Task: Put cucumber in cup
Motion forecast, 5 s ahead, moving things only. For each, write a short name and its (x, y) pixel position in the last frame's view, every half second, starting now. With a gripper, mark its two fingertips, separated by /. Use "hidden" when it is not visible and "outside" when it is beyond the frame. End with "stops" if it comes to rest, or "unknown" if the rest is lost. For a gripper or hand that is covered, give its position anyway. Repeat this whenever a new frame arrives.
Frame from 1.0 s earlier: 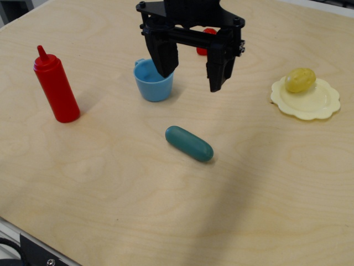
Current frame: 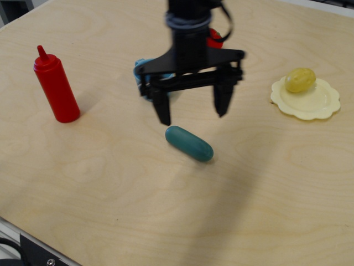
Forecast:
green toy cucumber: (189, 144) (190, 144) (192, 144) (193, 143) (182, 148) (167, 105) (153, 81) (162, 67) (157, 71) (156, 76) (155, 76)
black robot gripper: (166, 125)/(222, 116) (164, 145)/(208, 126) (167, 167)/(209, 147) (176, 163)/(209, 146) (175, 165)/(197, 154) (164, 124)/(185, 109) (155, 100)/(173, 81) (168, 81)/(183, 61) (169, 80)/(185, 56) (157, 77)/(182, 49) (143, 57)/(179, 40)

